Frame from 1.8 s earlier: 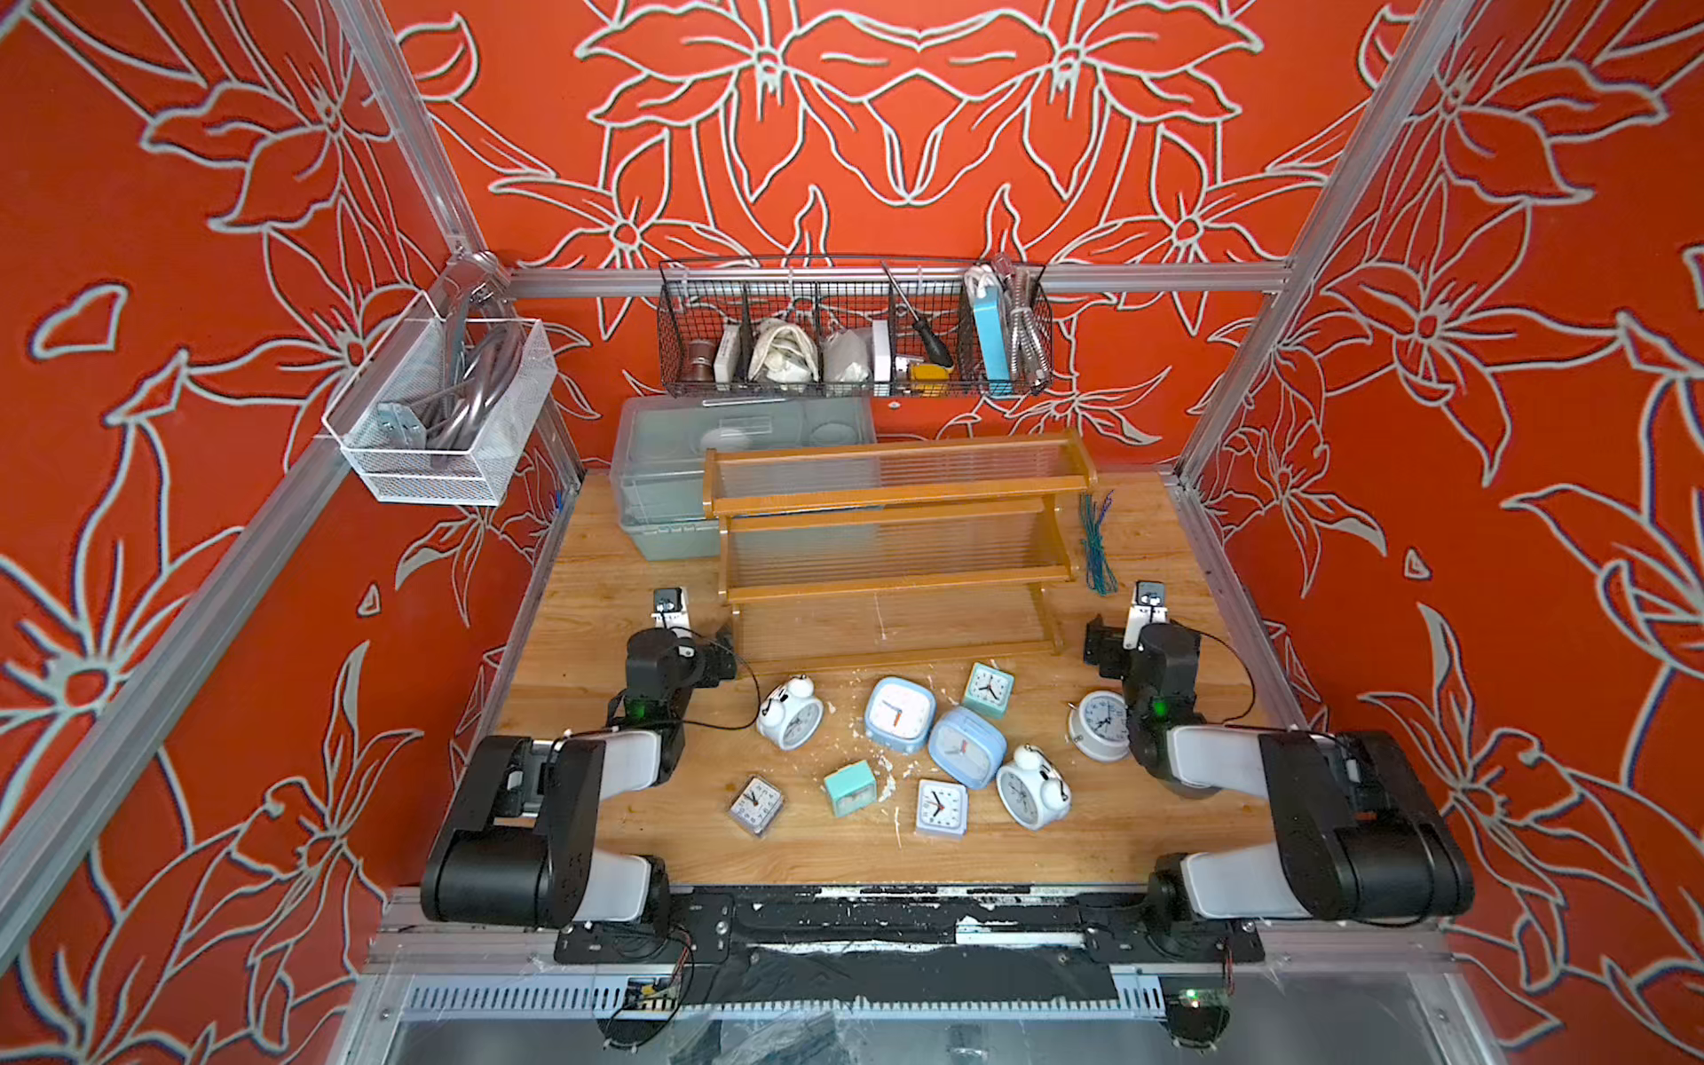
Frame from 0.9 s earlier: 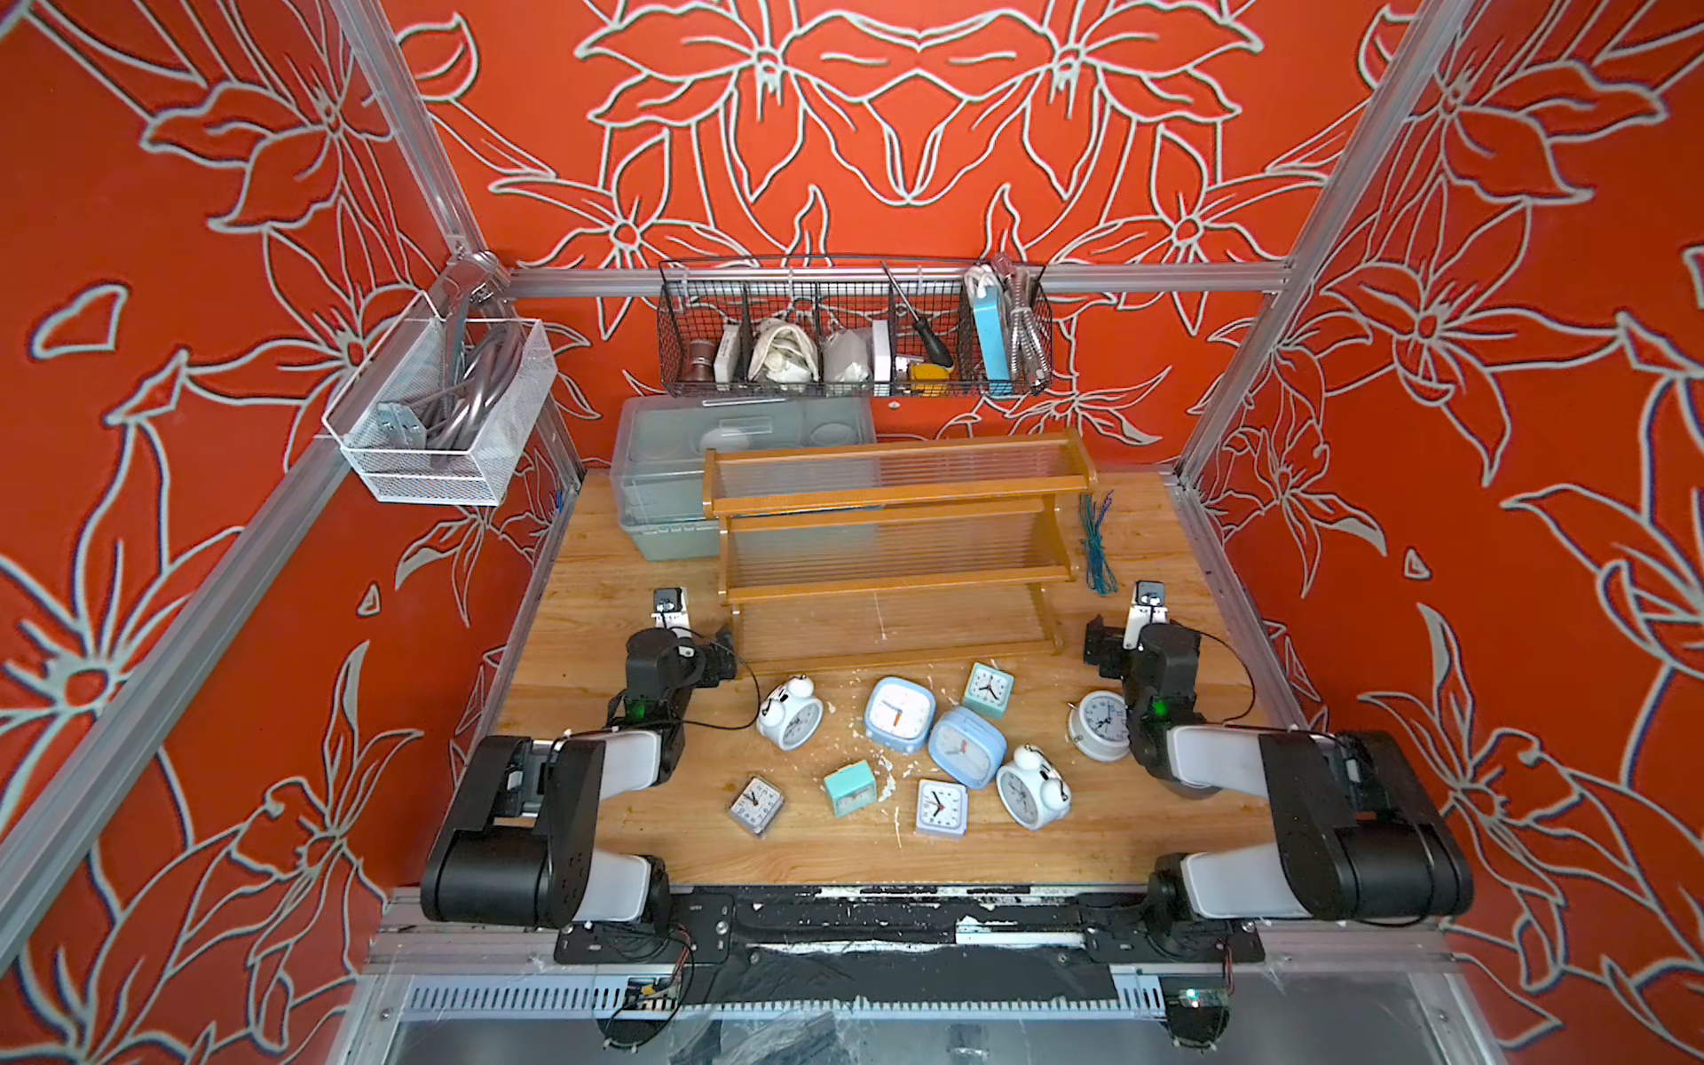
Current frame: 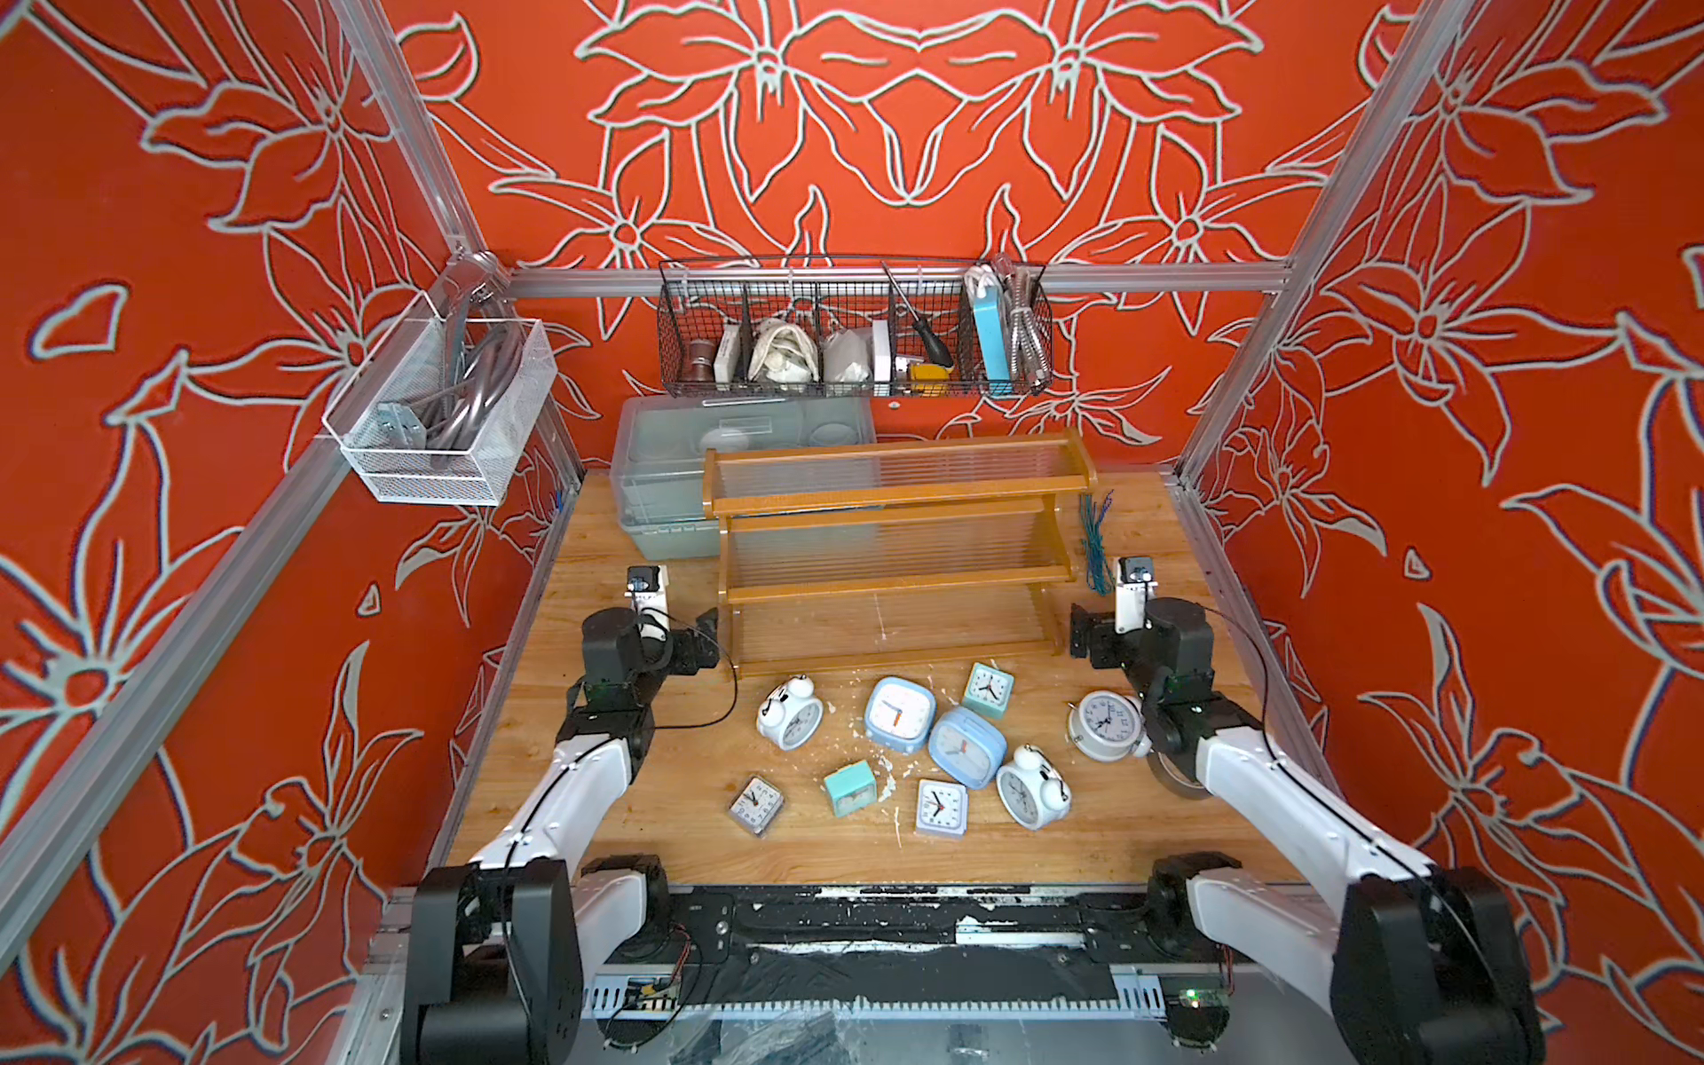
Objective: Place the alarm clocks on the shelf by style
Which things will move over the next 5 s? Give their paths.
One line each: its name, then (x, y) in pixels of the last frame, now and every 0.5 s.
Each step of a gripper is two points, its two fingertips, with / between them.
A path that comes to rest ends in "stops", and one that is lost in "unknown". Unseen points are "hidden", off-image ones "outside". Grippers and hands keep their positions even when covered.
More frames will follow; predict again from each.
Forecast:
small grey square alarm clock: (756, 804) (756, 804) (756, 804) (756, 804) hidden hidden hidden (804, 703) (827, 678) (847, 652) (832, 659)
robot's left gripper: (650, 610)/(715, 612) (693, 624)/(744, 654) (708, 667)/(750, 704) (694, 656)/(745, 674) (667, 649)/(723, 649) (662, 648)/(719, 644) (661, 648)/(718, 644) (672, 631)/(725, 628) (751, 631)/(788, 636) (805, 659)/(832, 661) (813, 657)/(832, 657)
robot's right gripper: (1075, 606)/(1145, 600) (1000, 647)/(1059, 617) (906, 725)/(952, 673) (791, 810)/(827, 736) (740, 830)/(777, 764) (742, 835)/(775, 785) (744, 830)/(771, 789) (775, 756)/(806, 717) (835, 677)/(877, 656) (827, 664)/(868, 650) (809, 675)/(849, 657)

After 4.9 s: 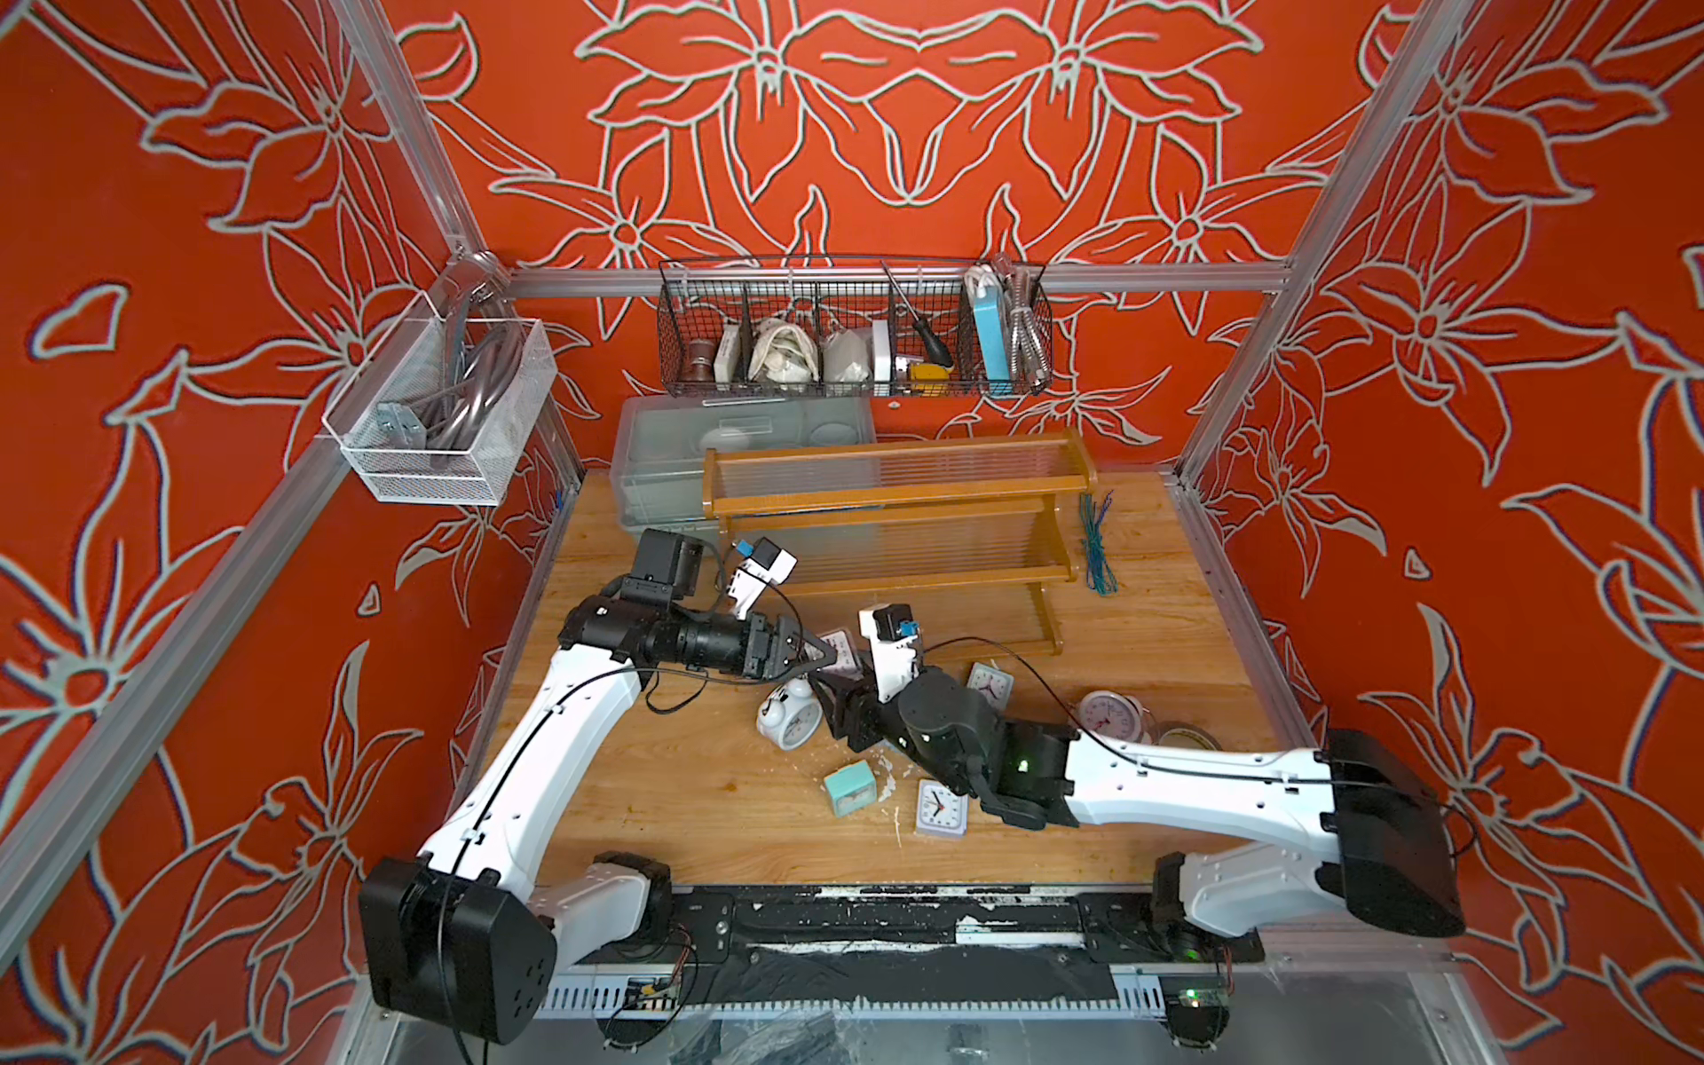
small grey square alarm clock: (833, 658) (829, 661) (824, 665) (826, 679) (830, 691) (832, 703) (835, 708) (847, 689) (854, 669) (852, 658) (848, 649)
robot's left gripper: (811, 656)/(834, 656) (816, 658)/(826, 657) (808, 655)/(819, 663) (811, 668)/(819, 685) (819, 695)/(822, 715) (823, 702)/(824, 724) (824, 704)/(825, 725) (831, 682)/(834, 720) (840, 677)/(843, 704) (844, 681)/(846, 692) (837, 668)/(843, 679)
robot's right gripper: (810, 674)/(850, 656) (811, 675)/(852, 656) (820, 702)/(869, 665) (843, 689)/(892, 659) (870, 716)/(885, 667) (848, 732)/(849, 688) (840, 719)/(840, 698) (860, 695)/(863, 676) (859, 666)/(864, 650) (857, 666)/(861, 650) (857, 666)/(885, 641)

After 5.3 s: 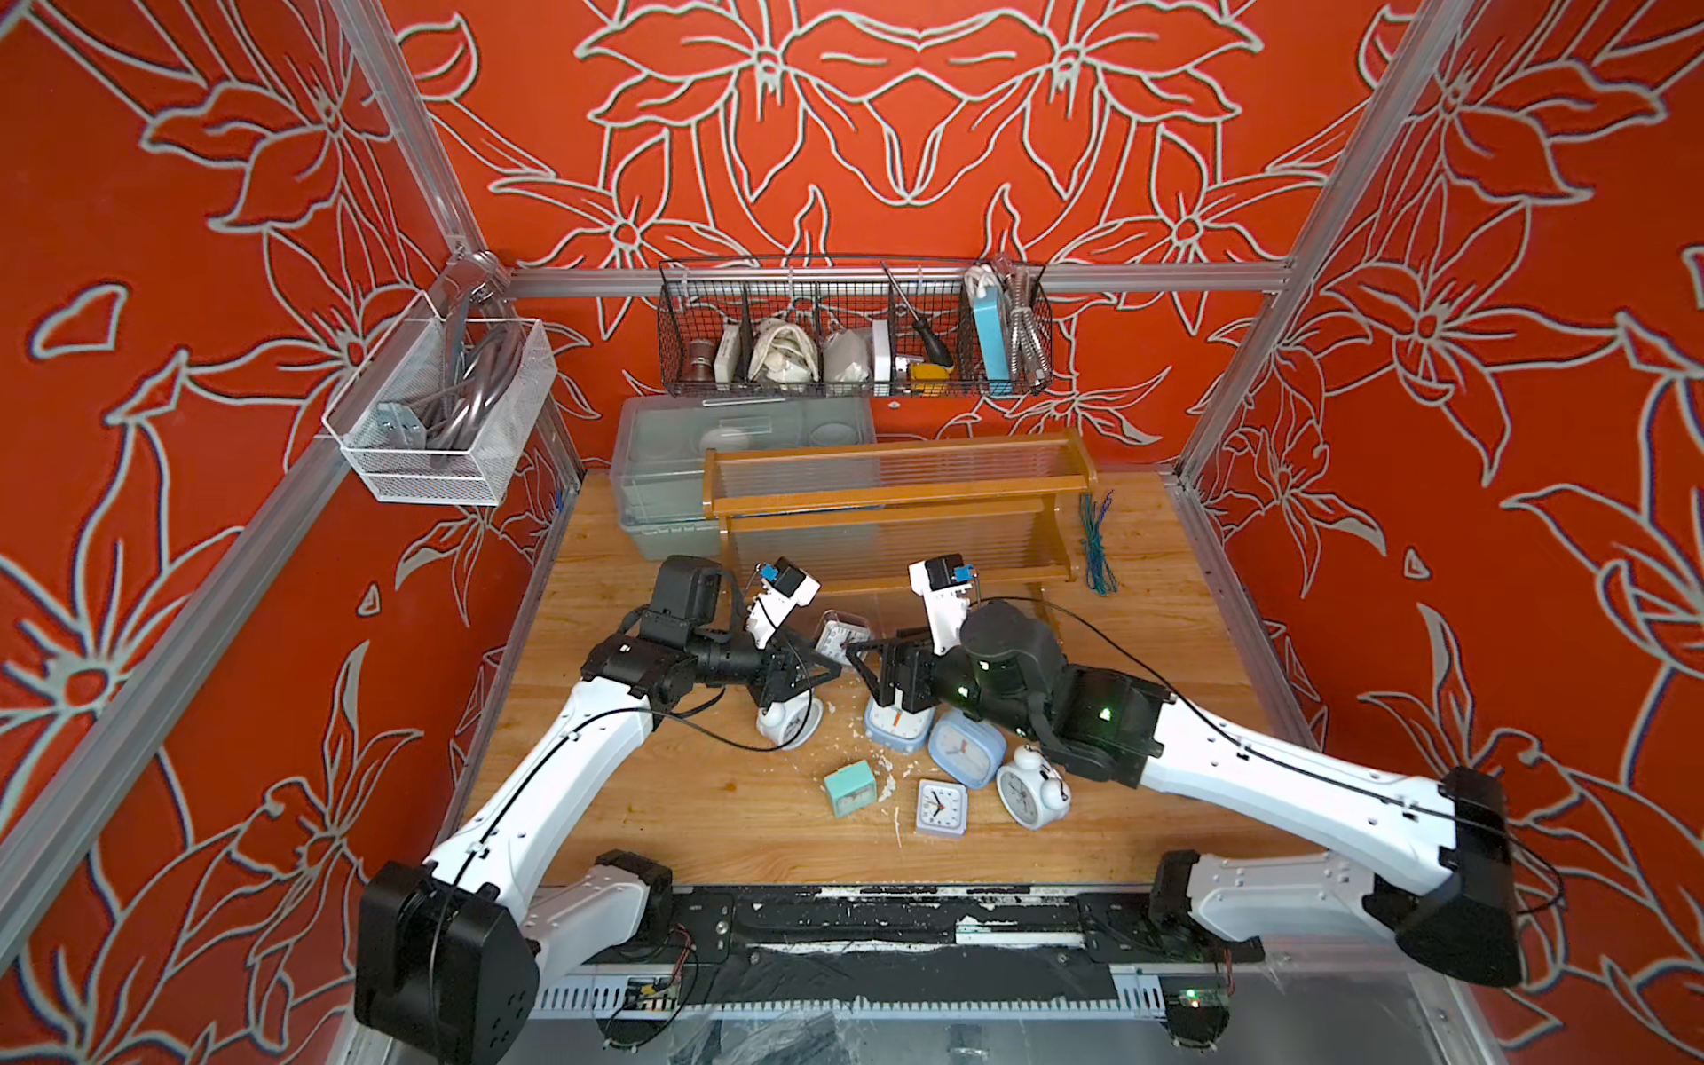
robot's left gripper: (828, 658)/(837, 669) (826, 656)/(836, 668) (827, 657)/(837, 669) (826, 655)/(836, 667) (800, 646)/(825, 671) (737, 615)/(769, 628) stops
robot's right gripper: (850, 647)/(897, 635) (836, 635)/(891, 634) (822, 635)/(872, 634) (824, 632)/(865, 631) (861, 635)/(902, 626) (833, 638)/(872, 623) (820, 630)/(859, 617) (814, 625)/(852, 615) (814, 622)/(853, 612) (810, 624)/(860, 612) (824, 620)/(884, 606)

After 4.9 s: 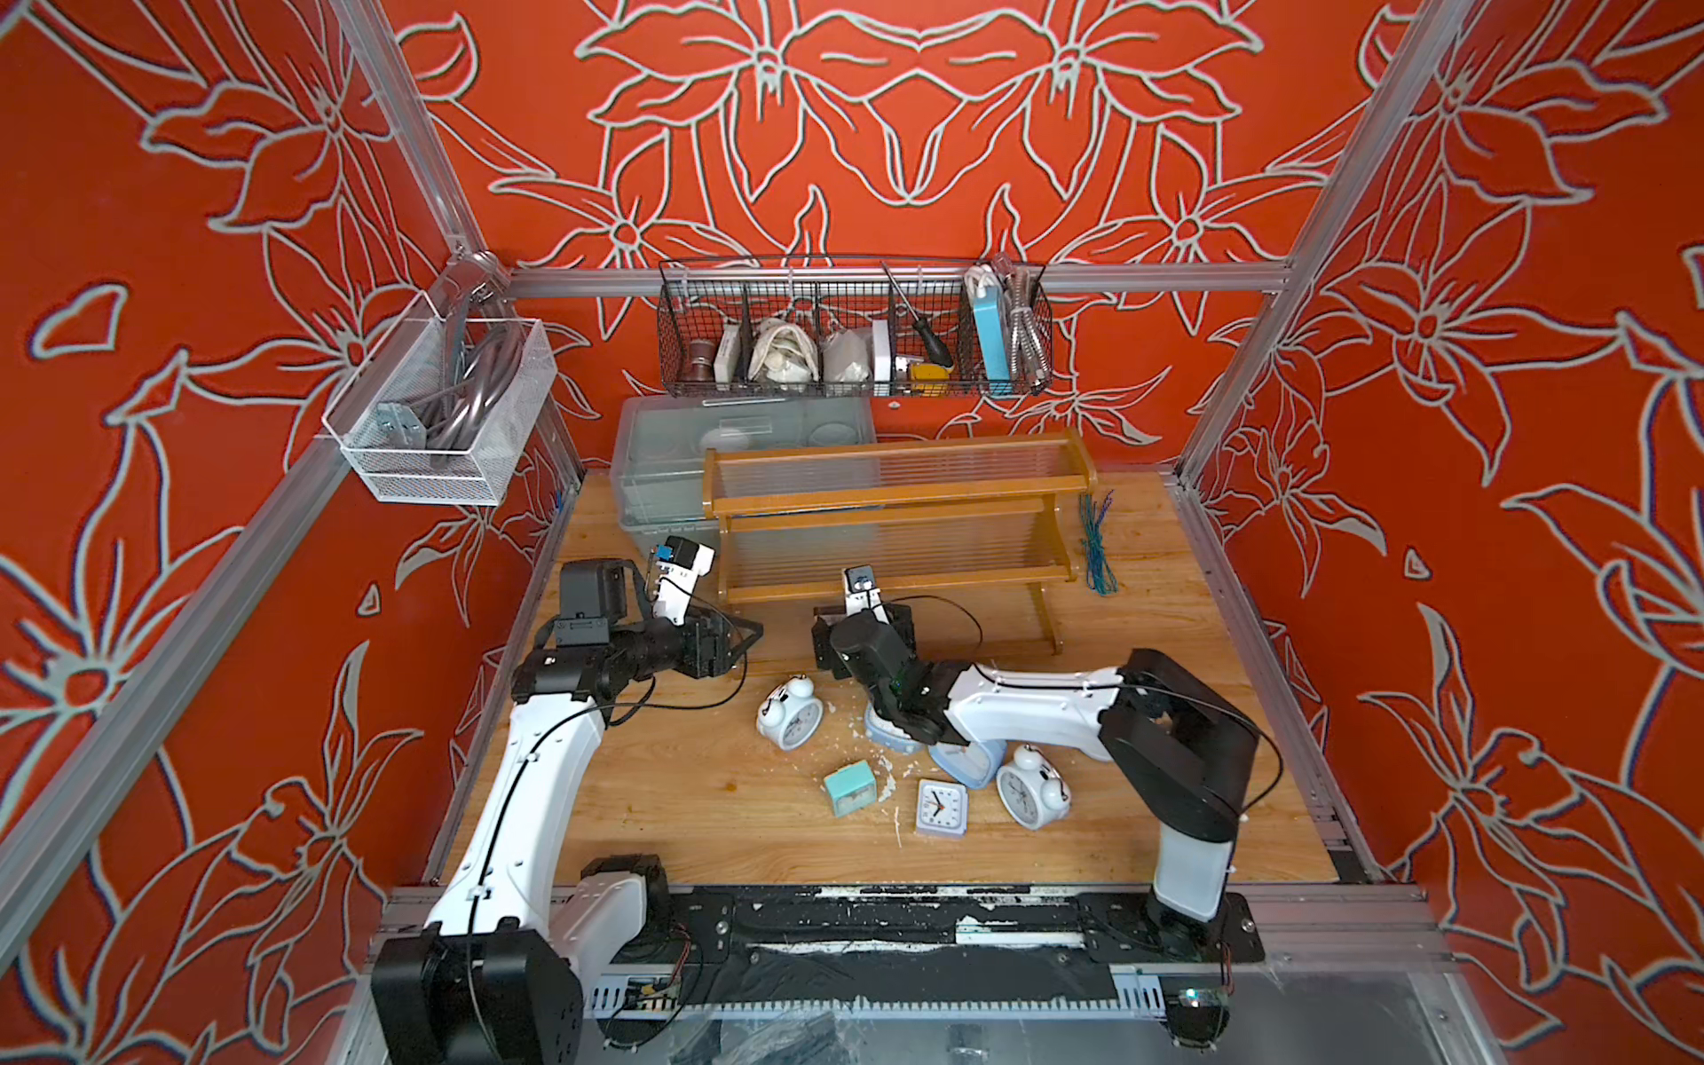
small teal square alarm clock: (849, 788) (849, 788) (849, 788) (849, 788) (849, 788) (849, 788) (849, 774) (889, 691) (888, 659) (883, 641) (882, 627)
robot's right gripper: (820, 619)/(878, 606) (856, 667)/(910, 647) (835, 756)/(888, 723) (822, 793)/(881, 756) (821, 793)/(875, 763) (824, 791)/(869, 766) (828, 780)/(869, 757) (869, 686)/(911, 671) (879, 650)/(920, 639) (865, 628)/(905, 619) (863, 613)/(902, 606)

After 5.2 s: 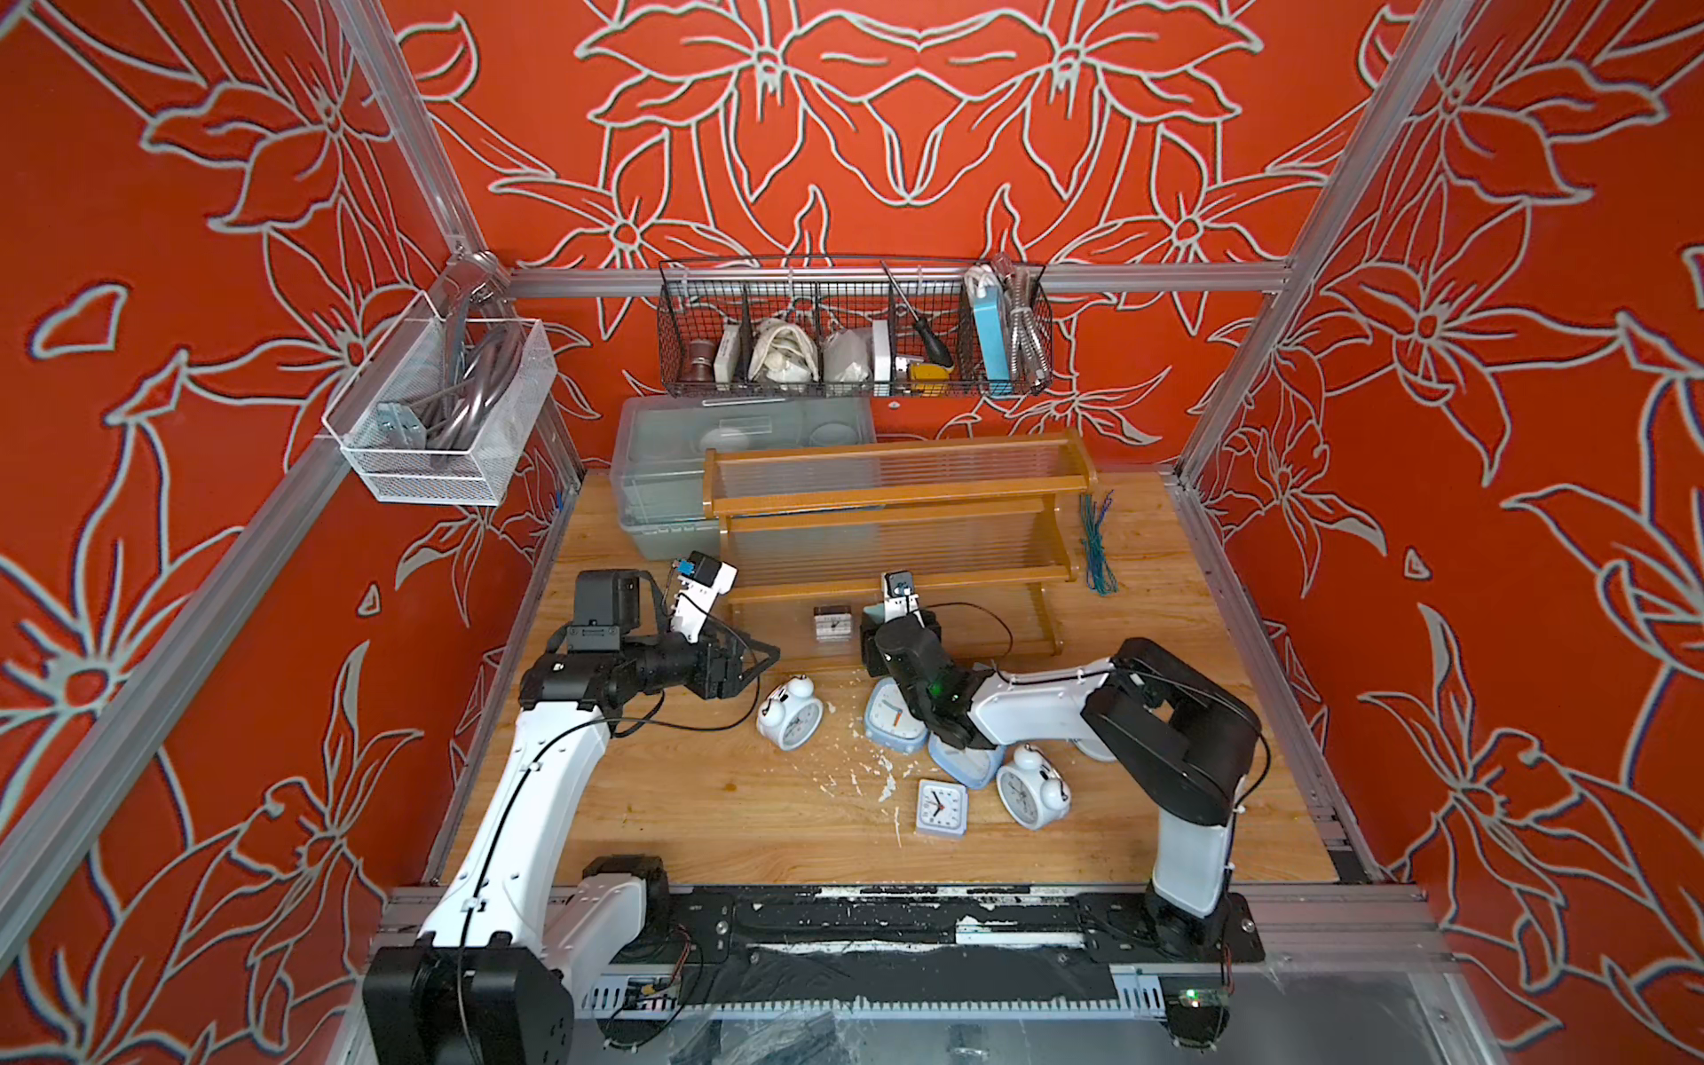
robot's right gripper: (866, 615)/(904, 608) (864, 607)/(902, 600) (863, 607)/(903, 600) (863, 602)/(916, 594) (876, 639)/(928, 627) (894, 764)/(947, 743) (916, 794)/(974, 779) (914, 809)/(972, 790) (908, 836)/(956, 785) (924, 859)/(946, 790) (925, 843)/(933, 780)

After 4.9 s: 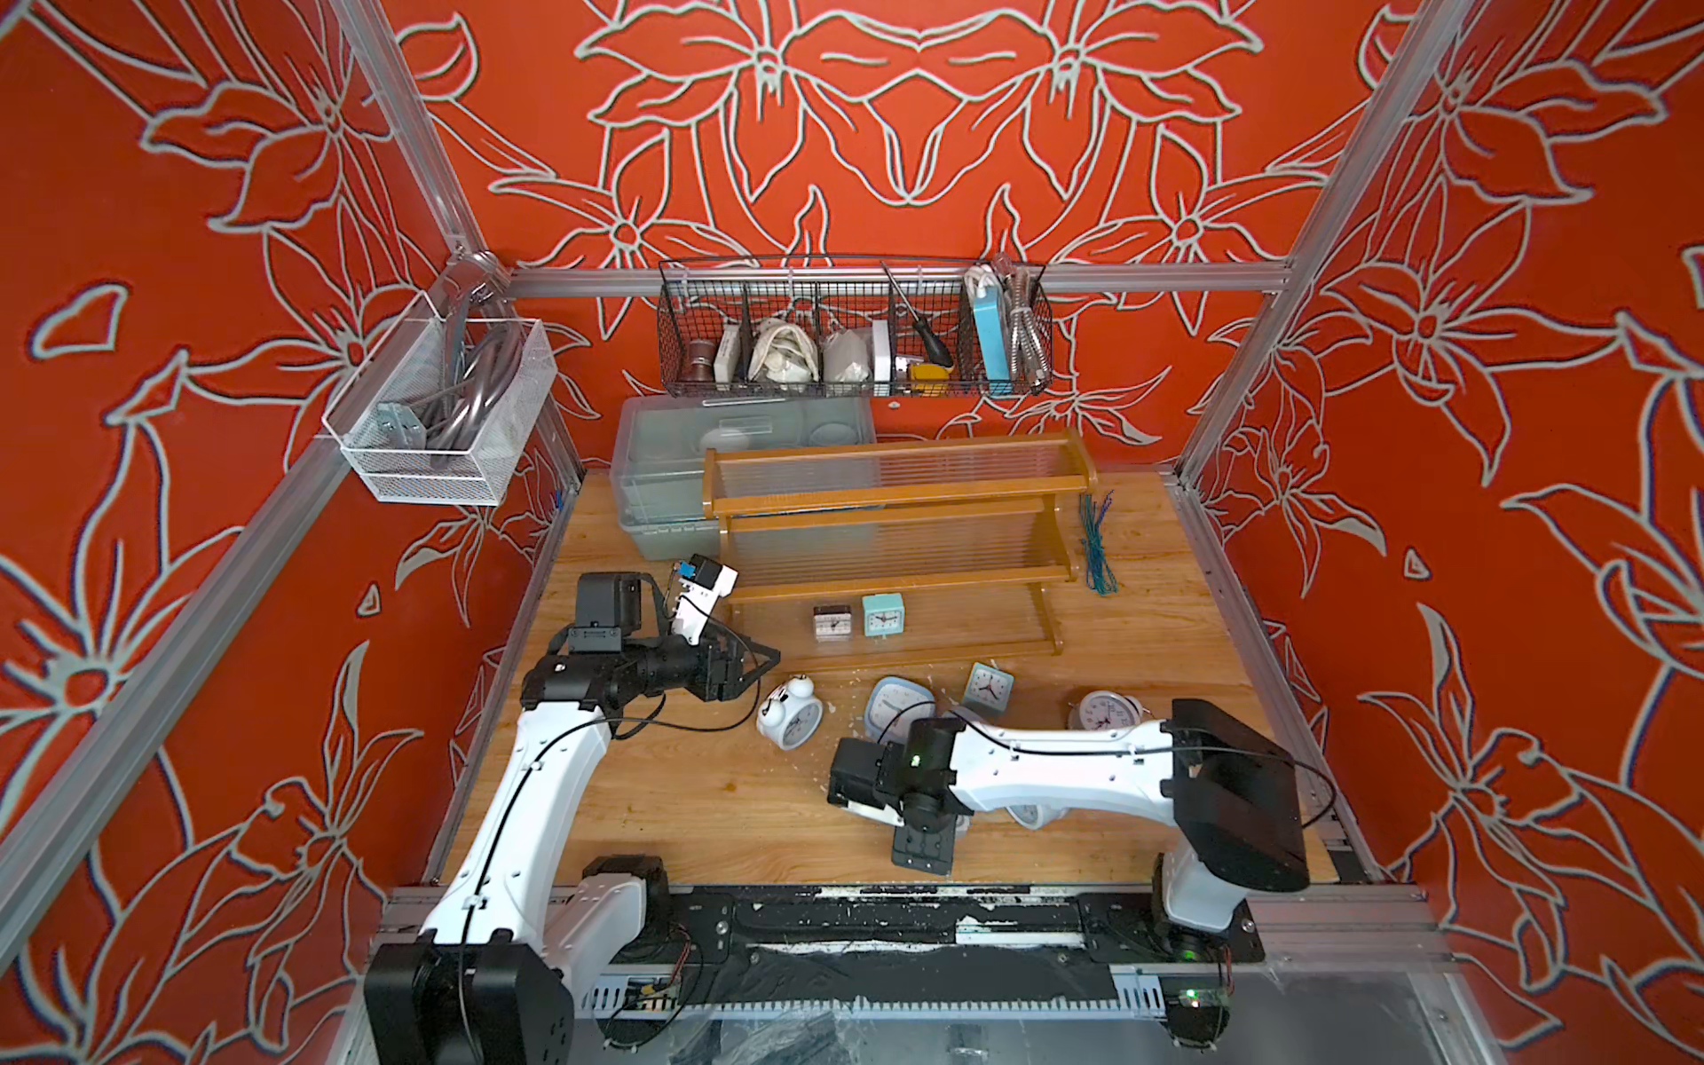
small lilac square alarm clock: (940, 807) (940, 807) (944, 809) (947, 812) (944, 806) hidden (940, 639) (942, 636) (943, 633) (945, 618) (942, 610)
robot's right gripper: (925, 851)/(933, 786) (920, 837)/(925, 779) (922, 846)/(925, 791) (928, 848)/(930, 794) (926, 841)/(930, 793) (891, 745)/(911, 701) (914, 643)/(953, 624) (922, 618)/(964, 612) (921, 626)/(961, 623) (928, 605)/(967, 605) (922, 594)/(961, 594)

